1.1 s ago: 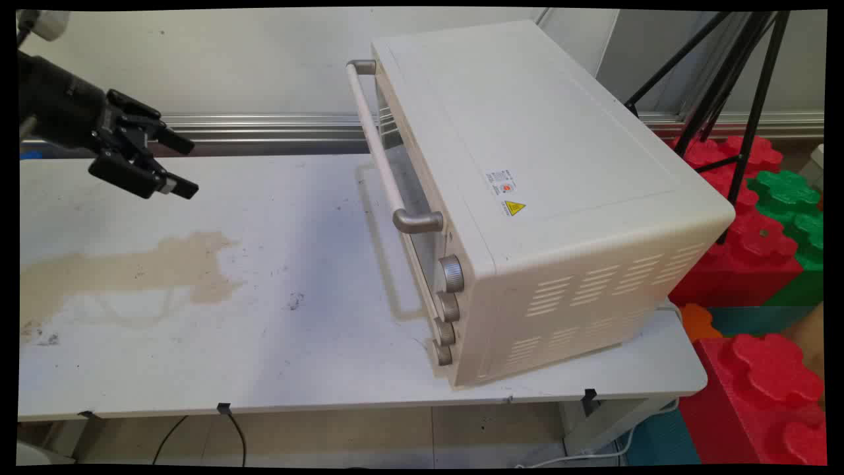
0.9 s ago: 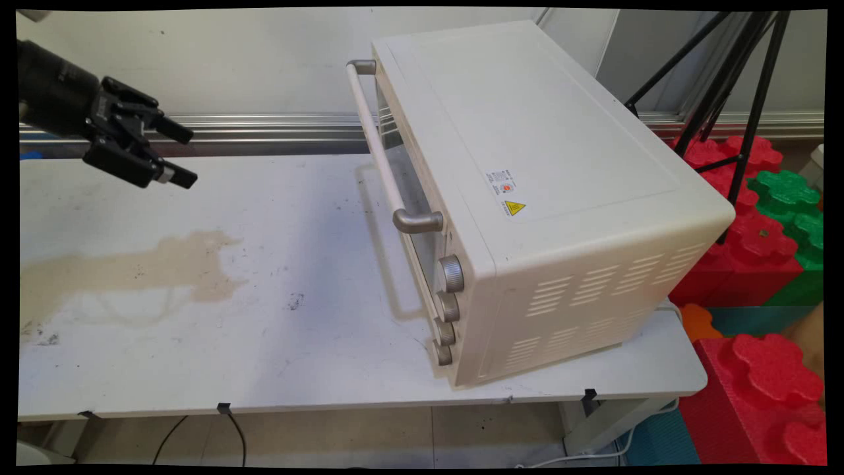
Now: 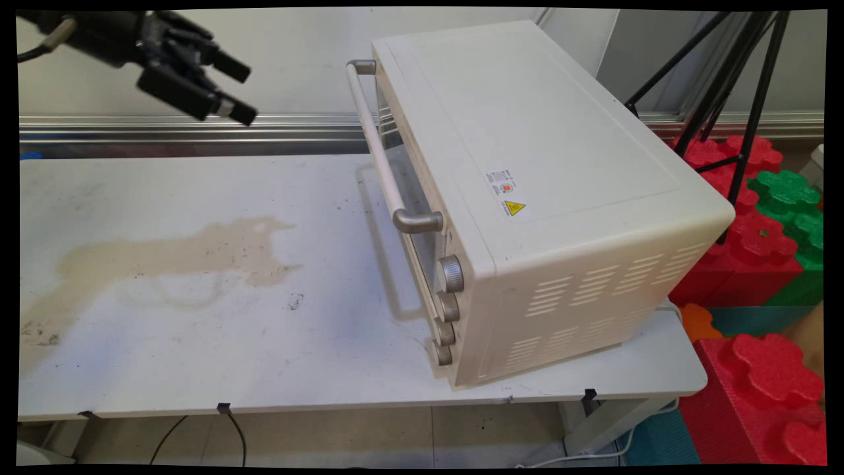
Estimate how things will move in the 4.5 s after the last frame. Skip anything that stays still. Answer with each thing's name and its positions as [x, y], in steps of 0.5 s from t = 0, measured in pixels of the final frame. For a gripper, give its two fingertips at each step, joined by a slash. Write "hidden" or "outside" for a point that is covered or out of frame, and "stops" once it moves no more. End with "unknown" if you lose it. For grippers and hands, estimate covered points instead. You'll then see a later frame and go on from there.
glass oven door with handle: [402, 186] [402, 186] [402, 186] [402, 186] [400, 187] [398, 187] [379, 196] [359, 206] [343, 220] [335, 231]
black robot gripper: [253, 117]/[247, 75] [305, 105]/[294, 66] [348, 104]/[340, 79] [372, 109]/[366, 100] [382, 125]/[377, 117] [391, 141]/[386, 133] [358, 165]/[353, 156] [322, 189]/[318, 180] [291, 214]/[288, 204] [274, 230]/[272, 220]

